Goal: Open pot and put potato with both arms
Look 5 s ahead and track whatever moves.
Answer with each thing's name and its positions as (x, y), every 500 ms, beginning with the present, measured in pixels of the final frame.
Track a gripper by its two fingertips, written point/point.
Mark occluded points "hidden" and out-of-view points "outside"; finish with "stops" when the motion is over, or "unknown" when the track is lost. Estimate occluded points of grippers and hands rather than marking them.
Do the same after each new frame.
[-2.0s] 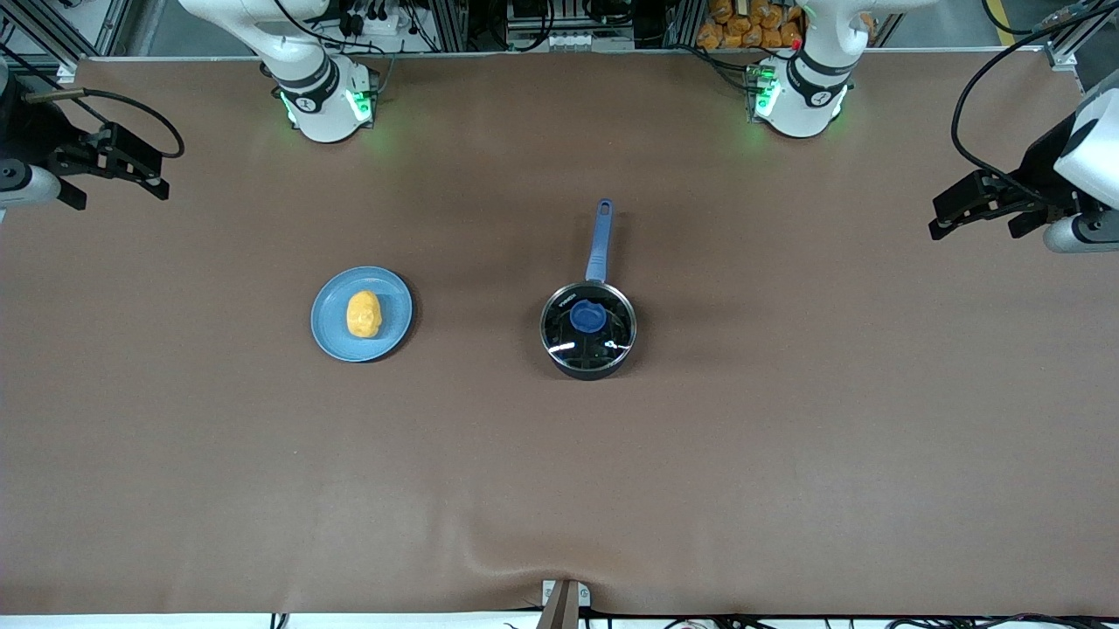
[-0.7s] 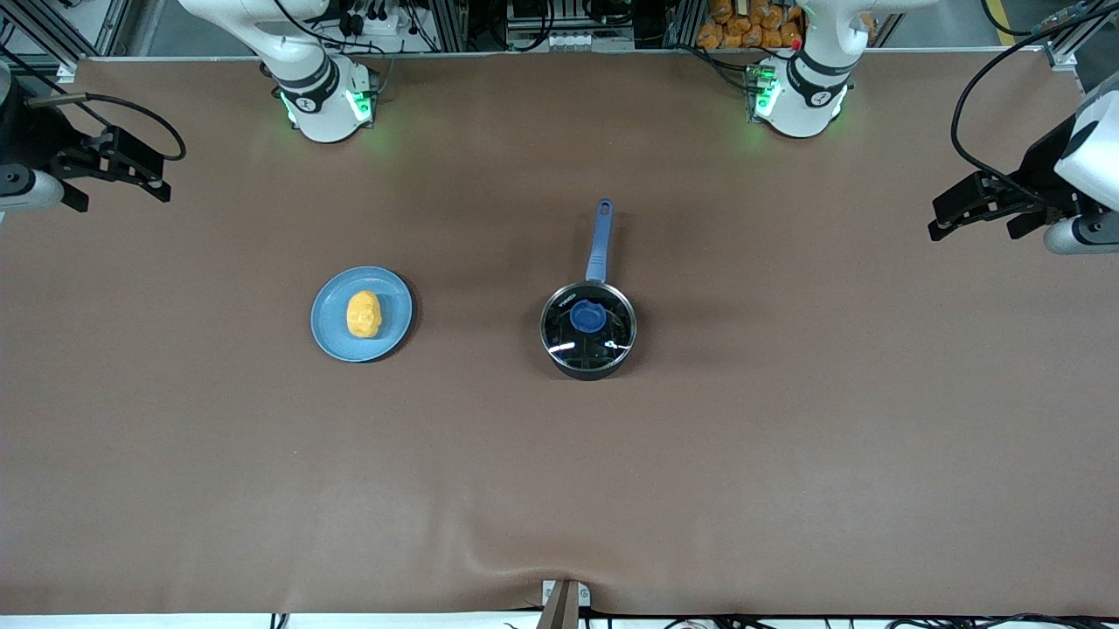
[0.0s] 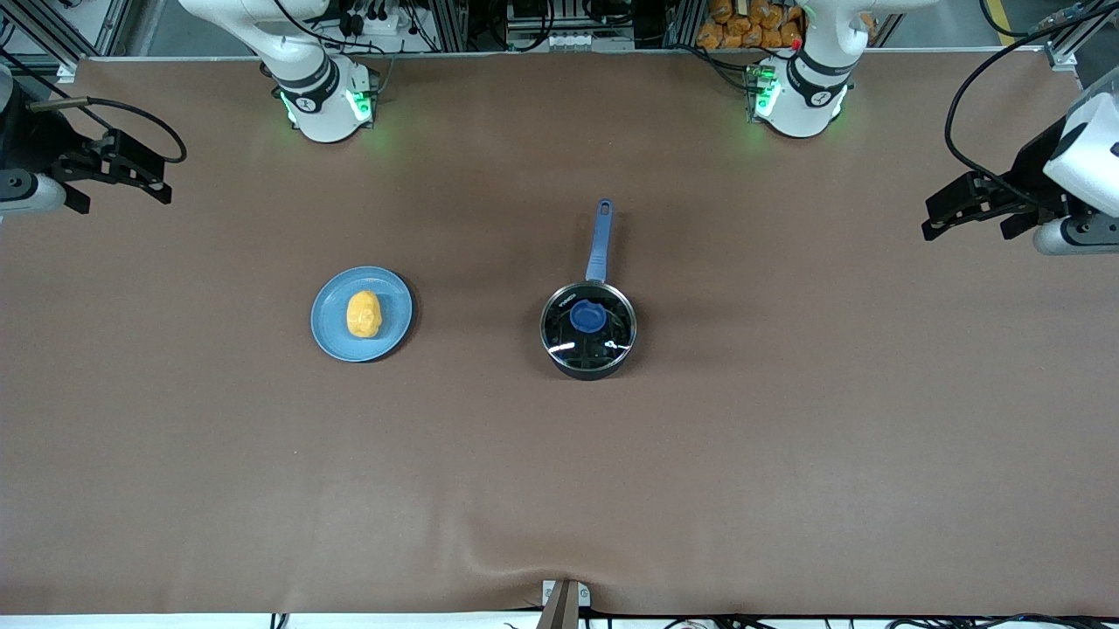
robot's left gripper: (928, 235)/(1000, 233) (852, 250)/(921, 248) (700, 267)/(763, 262) (621, 282)/(678, 276) (590, 298)/(643, 291) (574, 311)/(624, 303) (571, 319)/(619, 310) (568, 318)/(616, 309) (566, 322)/(614, 313) (571, 323)/(605, 316) (572, 327)/(606, 319)
robot's right gripper: (93, 207)/(168, 198) (95, 205)/(170, 196) (95, 205)/(170, 196) (96, 205)/(171, 195) (95, 204)/(170, 194) (122, 230)/(191, 221) (154, 260)/(218, 251) (189, 271)/(247, 263) (233, 277)/(285, 275) (277, 278)/(323, 280) (318, 288)/(364, 291)

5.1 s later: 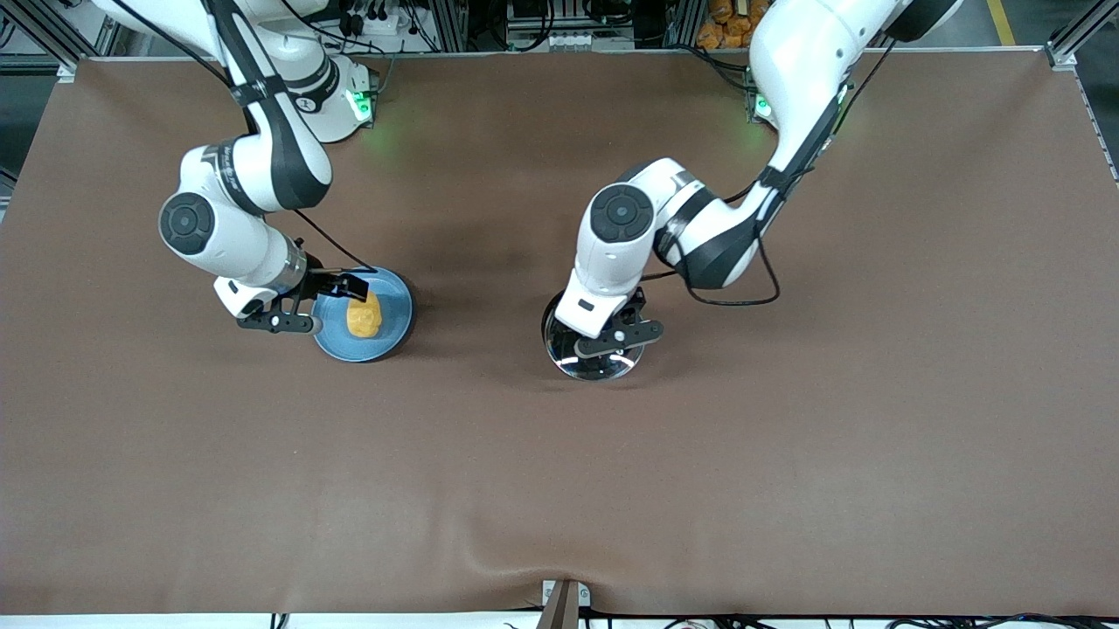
glass lid with blue knob: (594, 334) (667, 338) (766, 332) (832, 330) (831, 346) (812, 356) (801, 359) stops
yellow potato: (364, 314) (364, 314) (367, 313) (370, 319) (450, 332) (534, 334) (585, 328) (599, 330) stops
robot's left gripper: (575, 331)/(610, 323) (646, 339)/(683, 327) (750, 328)/(789, 319) (830, 321)/(869, 316) (825, 342)/(861, 339) (796, 355)/(827, 352) (790, 358)/(822, 356) (788, 363)/(834, 360) (832, 354)/(885, 345) (855, 317)/(914, 309) (924, 251)/(994, 247)
robot's right gripper: (316, 294)/(361, 297) (333, 312)/(373, 314) (357, 315)/(384, 316) (347, 317)/(377, 317) (434, 325)/(468, 328) (552, 336)/(584, 339) (579, 323)/(609, 325) (584, 322)/(613, 322) (581, 326)/(610, 327) (574, 329)/(620, 330) (547, 332)/(599, 337)

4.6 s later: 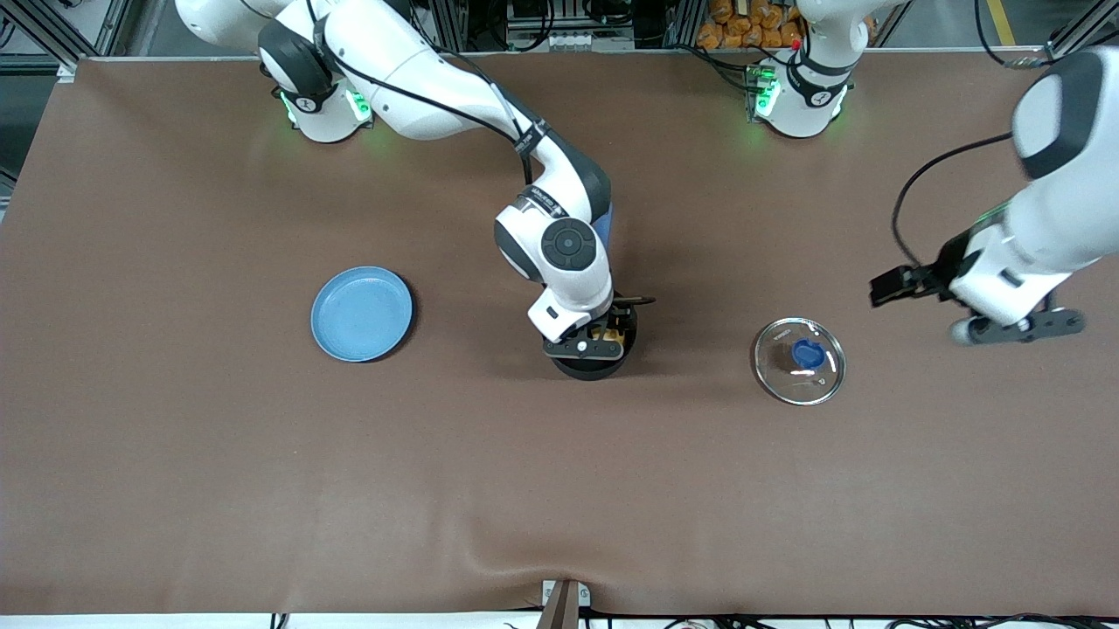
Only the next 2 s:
robot's left gripper: (873, 303)/(934, 297) (934, 237)/(1006, 234) (947, 230)/(1020, 227) (950, 222)/(1025, 219) (953, 205)/(1030, 202)
robot's right gripper: (572, 329)/(618, 331) (526, 327)/(581, 334) (384, 316)/(445, 334) (220, 277)/(292, 289) (100, 233)/(178, 242)

